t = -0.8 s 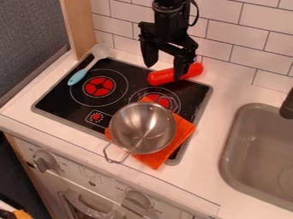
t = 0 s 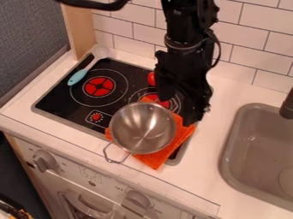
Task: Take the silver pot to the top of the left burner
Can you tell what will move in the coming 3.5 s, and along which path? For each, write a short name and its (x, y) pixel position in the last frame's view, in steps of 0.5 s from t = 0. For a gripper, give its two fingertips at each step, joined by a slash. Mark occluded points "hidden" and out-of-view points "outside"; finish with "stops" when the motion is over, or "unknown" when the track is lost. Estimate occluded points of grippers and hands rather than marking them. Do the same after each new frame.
silver pot: (142, 129) (142, 129) (142, 129) (142, 129) (144, 117) (147, 87) (129, 71) (112, 64)
black robot gripper: (163, 101)/(187, 126) (156, 126)/(176, 154) (152, 144)/(169, 172) (153, 148)/(163, 165) (154, 132)/(160, 140) (157, 86)/(162, 92) (142, 68)/(146, 73) (127, 61)/(131, 65)

